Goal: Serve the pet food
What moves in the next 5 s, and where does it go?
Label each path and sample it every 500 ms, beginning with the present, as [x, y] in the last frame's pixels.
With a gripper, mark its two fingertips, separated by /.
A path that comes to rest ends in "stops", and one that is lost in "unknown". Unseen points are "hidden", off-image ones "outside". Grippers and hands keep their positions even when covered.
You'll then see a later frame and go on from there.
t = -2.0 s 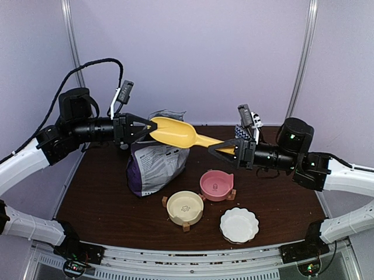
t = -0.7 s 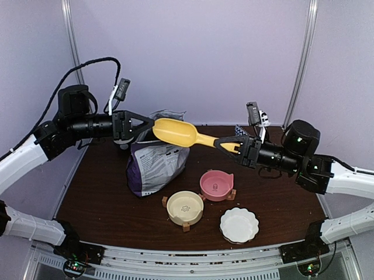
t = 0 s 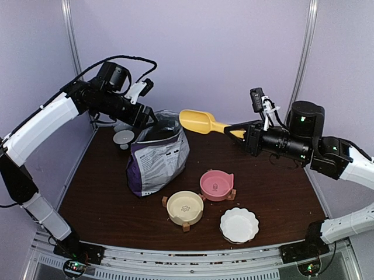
yellow plastic scoop: [207, 124] [189, 124] [166, 133] [149, 145] hidden [157, 170] [158, 172] [167, 168] [176, 160] [179, 153] [186, 152]
purple and silver pet food bag: [157, 155] [157, 156] [147, 157] [138, 162] [141, 171] [143, 174] [143, 175] [143, 173] [142, 171] [142, 169] [139, 167]
robot's left gripper: [143, 117]/[157, 123] [151, 119]/[153, 120] [146, 119]/[146, 119] [123, 124]/[123, 124] [155, 142]/[155, 142] [161, 145]/[161, 145] [161, 148]/[161, 148] [156, 146]/[156, 146] [149, 143]/[149, 143] [145, 140]/[145, 140] [140, 136]/[140, 136]
robot's right gripper: [225, 130]/[229, 128] [206, 127]/[211, 125] [182, 130]/[187, 127] [153, 145]/[158, 142] [167, 159]/[173, 156] [164, 166]/[169, 164] [164, 176]/[169, 175] [177, 168]/[180, 170] [193, 158]/[195, 162] [199, 150]/[200, 155] [202, 146]/[202, 150]

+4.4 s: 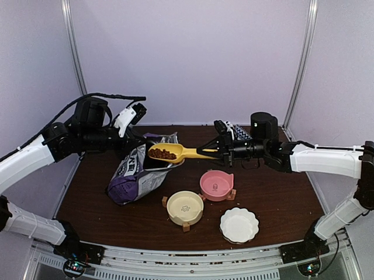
yellow plastic scoop: [178, 153] [185, 152] [191, 151] [199, 170] [208, 195] [213, 194] [217, 187] [218, 183] [203, 157] [180, 153] [162, 169]
purple and silver pet food bag: [142, 170] [140, 167] [137, 165] [137, 164] [138, 163] [138, 163] [138, 163] [139, 163] [142, 169] [144, 174] [144, 175]
robot's left gripper: [145, 140]/[145, 140] [141, 137]/[141, 137] [133, 130]/[133, 130] [129, 128]/[129, 128] [130, 128]/[130, 128] [131, 129]/[131, 129] [132, 130]/[132, 130] [132, 130]/[132, 130] [145, 143]/[145, 143] [153, 150]/[153, 150] [157, 152]/[157, 152]
robot's right gripper: [198, 151]/[199, 155] [201, 147]/[201, 151] [215, 146]/[214, 151] [224, 178]/[225, 182] [226, 192]/[228, 195] [229, 189]/[232, 190] [233, 180]/[237, 181] [231, 180]/[235, 181] [219, 147]/[222, 148] [198, 152]/[202, 151] [163, 173]/[168, 171]

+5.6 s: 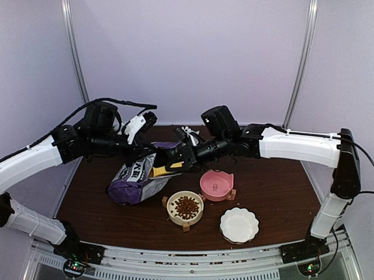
yellow plastic scoop: [153, 172] [170, 163] [182, 152] [190, 145] [211, 155] [232, 171] [238, 179] [244, 174] [244, 174] [242, 174] [208, 153]
robot's left gripper: [156, 150]/[156, 150] [150, 144]/[150, 144] [144, 139]/[144, 139] [143, 138]/[143, 138] [142, 137]/[142, 137] [142, 137]/[142, 137] [142, 137]/[142, 137] [142, 137]/[142, 137] [142, 137]/[142, 137] [142, 137]/[142, 137] [147, 142]/[147, 142]
robot's right gripper: [167, 168]/[171, 170] [191, 157]/[193, 161] [207, 148]/[207, 153] [212, 147]/[212, 152] [235, 153]/[235, 157] [248, 171]/[249, 175] [252, 179]/[255, 182] [257, 170]/[260, 173] [261, 166]/[264, 168] [255, 171]/[260, 172] [238, 143]/[240, 144]

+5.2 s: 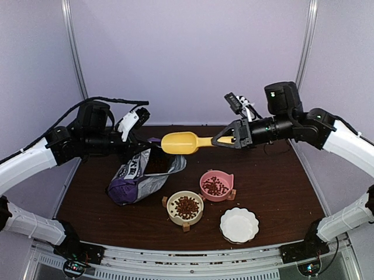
yellow plastic scoop: [192, 142] [166, 166] [152, 174] [155, 170] [171, 159] [181, 151] [193, 157] [206, 173] [212, 188] [215, 191] [219, 188]
robot's left gripper: [150, 145]/[150, 145] [154, 148]/[154, 148] [153, 150]/[153, 150] [147, 145]/[147, 145] [143, 142]/[143, 142] [140, 139]/[140, 139] [137, 137]/[137, 137] stops
robot's right gripper: [213, 142]/[215, 143] [169, 167]/[174, 166] [154, 177]/[159, 177] [170, 165]/[173, 168] [194, 156]/[195, 160] [204, 151]/[205, 155] [221, 152]/[221, 157] [232, 172]/[232, 176] [231, 187]/[232, 189] [232, 187]/[235, 189] [236, 179]/[239, 180]

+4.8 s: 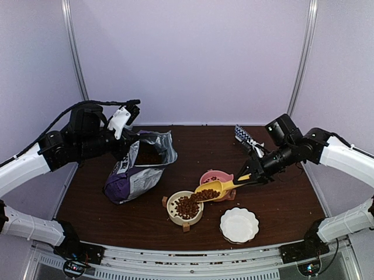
yellow plastic scoop: [219, 188] [219, 187] [216, 183] [209, 159] [177, 147] [154, 172] [144, 174] [159, 165] [169, 160] [181, 155] [189, 147]
purple and silver pet food bag: [139, 167] [139, 167] [139, 168] [140, 168] [140, 172] [141, 174] [139, 175] [138, 172] [137, 171] stops
robot's left gripper: [137, 137]/[137, 137] [137, 137]/[137, 137] [138, 137]/[138, 137] [139, 138]/[139, 138] [146, 145]/[146, 145] [152, 150]/[152, 150] [152, 151]/[152, 151] [148, 146]/[148, 146] [146, 145]/[146, 145] [142, 142]/[142, 142] [141, 141]/[141, 141]
robot's right gripper: [235, 182]/[238, 183] [233, 181]/[237, 182] [231, 181]/[235, 181] [231, 156]/[233, 157] [190, 144]/[194, 144] [159, 172]/[164, 170] [147, 175]/[151, 175] [166, 162]/[169, 164] [188, 158]/[190, 162] [203, 155]/[204, 159] [213, 145]/[213, 149]

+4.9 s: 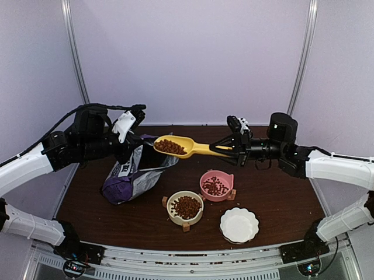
yellow plastic scoop: [186, 148] [210, 143] [225, 162] [237, 174] [242, 176] [246, 173] [246, 168] [250, 159] [248, 160] [240, 168] [240, 172]
purple and silver pet food bag: [137, 169] [138, 169] [138, 169] [138, 169] [138, 169] [138, 169] [138, 169] [135, 165] [131, 162] stops
robot's left gripper: [142, 141]/[142, 141] [142, 141]/[142, 141] [142, 141]/[142, 141] [143, 141]/[143, 141] [143, 141]/[143, 141] [143, 141]/[143, 141] [143, 141]/[143, 141] [139, 137]/[139, 137] [119, 127]/[119, 127] stops
robot's right gripper: [211, 148]/[210, 152] [234, 146]/[234, 150] [247, 165]/[248, 169] [252, 178]/[253, 182] [255, 174]/[258, 176] [260, 170]/[264, 172] [257, 166]/[261, 167] [266, 145]/[271, 145] [257, 170]/[260, 172] [248, 173]/[250, 176] [246, 174]/[255, 182]

